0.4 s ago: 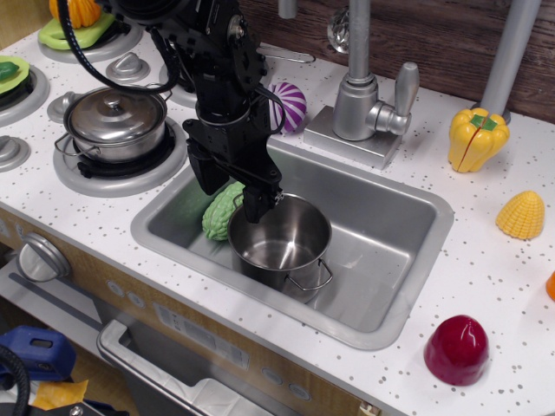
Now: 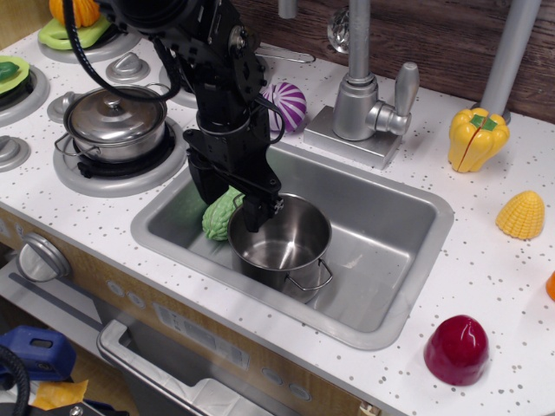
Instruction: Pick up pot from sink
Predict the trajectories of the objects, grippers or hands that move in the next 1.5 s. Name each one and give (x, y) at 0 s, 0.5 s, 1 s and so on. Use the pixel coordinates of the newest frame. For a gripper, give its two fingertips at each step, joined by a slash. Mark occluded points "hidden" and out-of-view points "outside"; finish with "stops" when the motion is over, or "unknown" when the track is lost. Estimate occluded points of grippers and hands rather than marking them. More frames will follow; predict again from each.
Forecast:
open steel pot: (280, 247) (282, 246) (280, 245) (302, 224)
black robot gripper: (212, 202)/(253, 230) (219, 219)/(257, 243) (232, 238)/(244, 244) (254, 207)/(264, 212)

